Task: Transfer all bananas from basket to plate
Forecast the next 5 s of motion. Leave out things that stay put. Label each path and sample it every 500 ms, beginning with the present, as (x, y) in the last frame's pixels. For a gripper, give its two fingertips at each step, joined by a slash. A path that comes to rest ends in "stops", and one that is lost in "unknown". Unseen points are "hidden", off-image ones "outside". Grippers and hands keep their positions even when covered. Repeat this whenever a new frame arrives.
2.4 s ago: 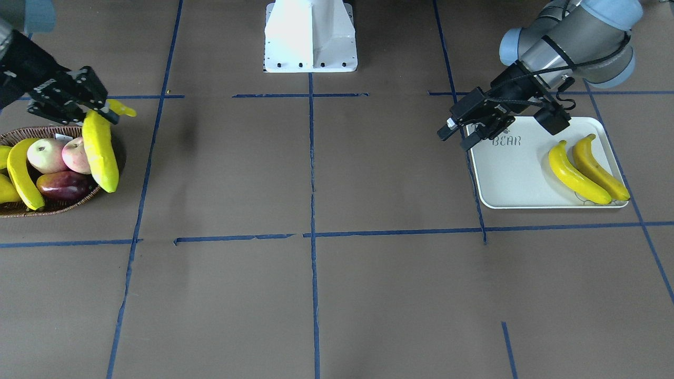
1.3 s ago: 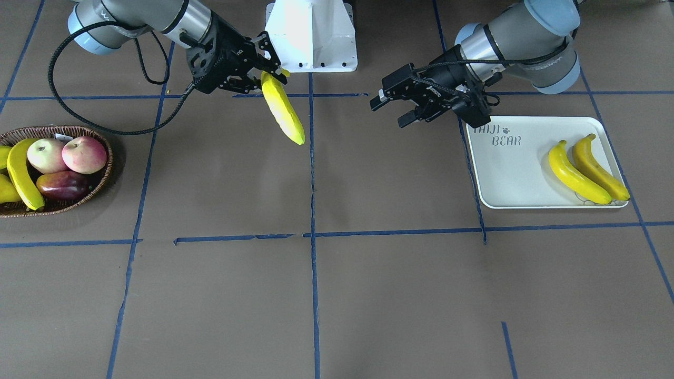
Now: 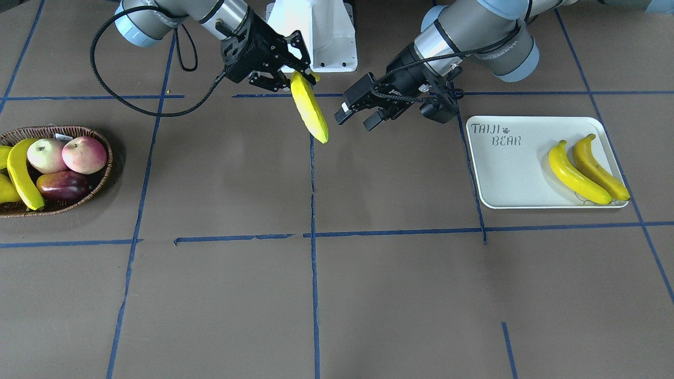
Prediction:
yellow banana: (309, 107) (314, 107) (319, 107) (321, 106) (321, 104) (324, 105) (358, 115) (408, 130) (467, 140) (518, 150) (543, 162)
robot's left gripper: (355, 121)/(329, 116) (340, 116)/(314, 112) (328, 112)/(304, 107) (320, 110)/(304, 108) (318, 111)/(308, 110) (321, 113)/(311, 112) (340, 122)/(331, 121) (405, 142)/(397, 143) (482, 153)/(477, 156) (524, 161)/(520, 167) (552, 170)/(548, 177)
robot's right gripper: (317, 83)/(305, 93) (320, 82)/(308, 91) (324, 81)/(312, 90) (325, 80)/(313, 90) (325, 80)/(313, 90) (329, 69)/(299, 94) (305, 82)/(273, 106) (264, 119)/(229, 137) (193, 137)/(155, 154) (136, 135)/(99, 155) (132, 135)/(95, 155)

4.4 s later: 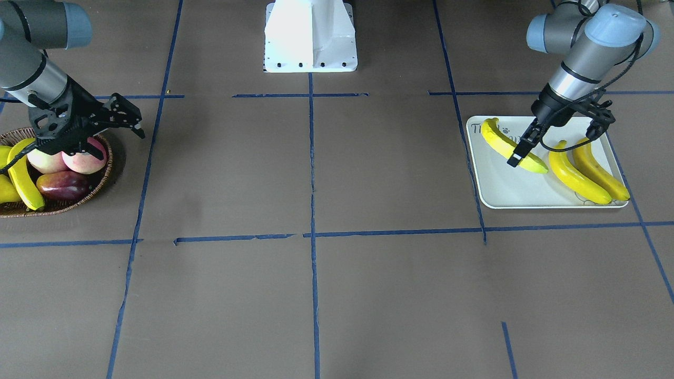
yellow banana: (512, 147) (537, 159) (562, 171) (564, 176) (557, 179) stops
robot's left gripper: (514, 159)/(510, 164) (548, 168)/(544, 174) (568, 177)/(565, 184) (575, 184)/(572, 191) (576, 175)/(567, 191) (555, 156)/(543, 169) (526, 151)/(510, 161) (519, 151)/(502, 161) stops
robot's right gripper: (144, 136)/(106, 156) (132, 135)/(95, 155) (132, 134)/(95, 155) (133, 134)/(96, 154) (132, 134)/(95, 154) (106, 128)/(67, 146) (60, 129)/(18, 147) (51, 151)/(6, 167) (35, 163)/outside (30, 174)/outside (31, 175)/outside

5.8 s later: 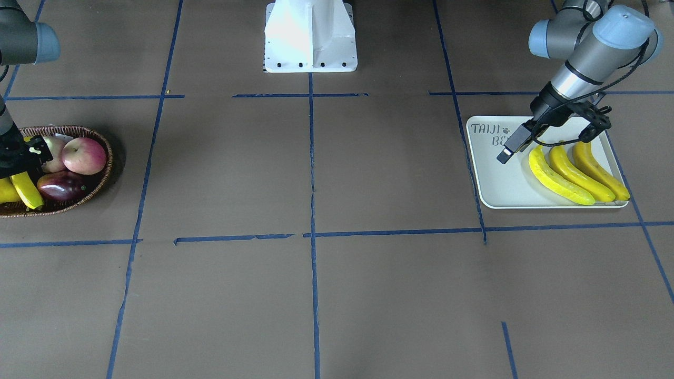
curved yellow banana: (22, 174) (22, 172) (23, 171) (25, 167) (27, 158) (43, 147) (76, 140) (114, 138) (155, 136) (216, 125) (263, 114)
robot's left gripper: (518, 151)/(501, 161) (518, 151)/(501, 161) (518, 151)/(501, 161) (518, 151)/(501, 161) (518, 151)/(501, 161) (517, 151)/(500, 161) (510, 153)/(492, 162) (489, 157)/(471, 163) (458, 159)/(438, 159) (420, 153)/(396, 147) (377, 142)/(349, 131)
robot's right gripper: (40, 173)/outside (38, 174)/(1, 186) (39, 174)/(5, 185) (33, 175)/(18, 180) (32, 170)/(18, 175) (43, 149)/(28, 154) (84, 145)/(71, 150) (111, 138)/(97, 143) (154, 149)/(142, 155) (210, 144)/(200, 151) (277, 120)/(268, 128)

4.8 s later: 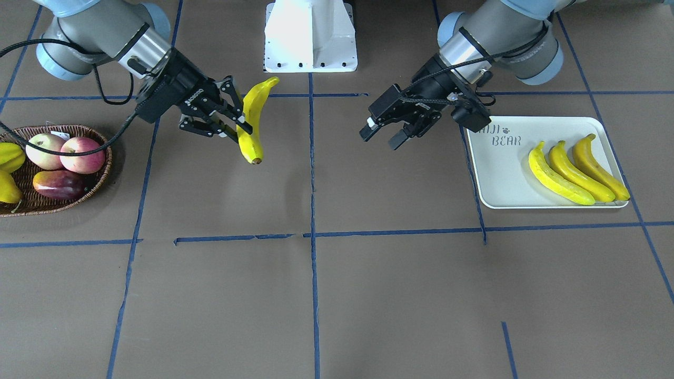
curved yellow banana: (253, 119) (280, 106) (307, 93) (322, 86) (323, 86) (323, 86) (324, 87) (330, 90) (341, 96) (409, 128) (452, 146)
robot's left gripper: (390, 146)/(364, 137) (363, 138)/(335, 126) (348, 135)/(319, 122) (341, 131)/(313, 119) (335, 127)/(309, 116) (328, 126)/(309, 117) (325, 126)/(312, 121) (329, 128)/(317, 124) (363, 141)/(352, 138) (439, 168)/(433, 170) (507, 186)/(507, 188)
robot's right gripper: (252, 131)/(243, 139) (304, 106)/(295, 115) (318, 100)/(309, 109) (321, 99)/(312, 108) (321, 99)/(313, 108) (321, 99)/(313, 108) (321, 99)/(312, 108) (325, 89)/(302, 113) (304, 95)/(275, 123) (242, 132)/(208, 150) (171, 149)/(135, 166)

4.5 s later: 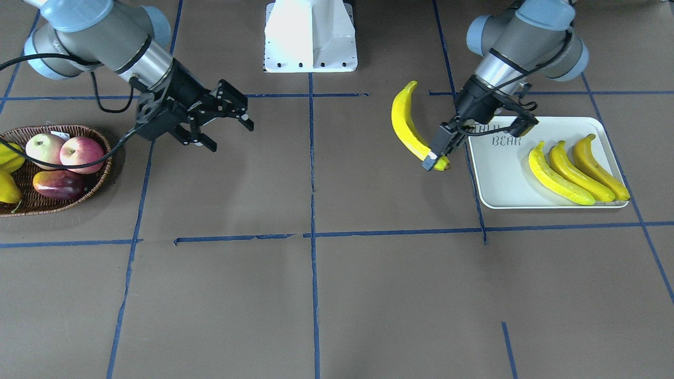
curved yellow banana: (412, 130) (454, 146) (497, 163) (531, 177) (524, 177) stops
robot's left gripper: (443, 169)/(437, 171) (509, 186)/(509, 189) (540, 193)/(540, 194) (558, 204)/(559, 205) (543, 200)/(543, 201) (539, 193)/(538, 194) (561, 172)/(555, 170) (591, 164)/(579, 158) (624, 171)/(597, 162) (661, 177)/(624, 167) outside/(657, 160)
robot's right gripper: (239, 133)/(205, 151) (169, 149)/(132, 166) (156, 148)/(119, 166) (155, 148)/(119, 165) (156, 147)/(119, 165) (157, 147)/(120, 165) (156, 147)/(120, 165) (139, 151)/(102, 168) (86, 155)/(45, 174) (48, 157)/(3, 177) (19, 157)/outside

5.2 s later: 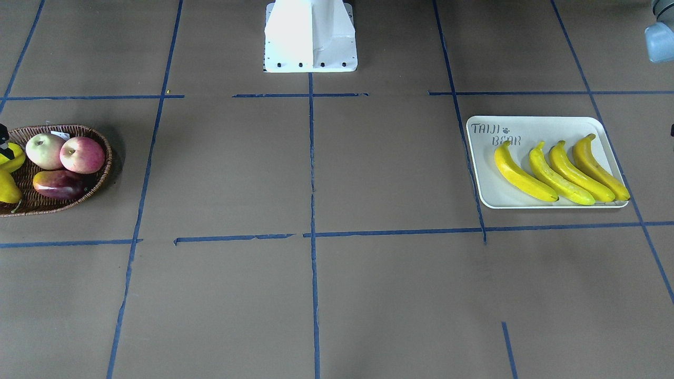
robot's right gripper: (12, 156)/outside outside outside outside outside outside outside stops

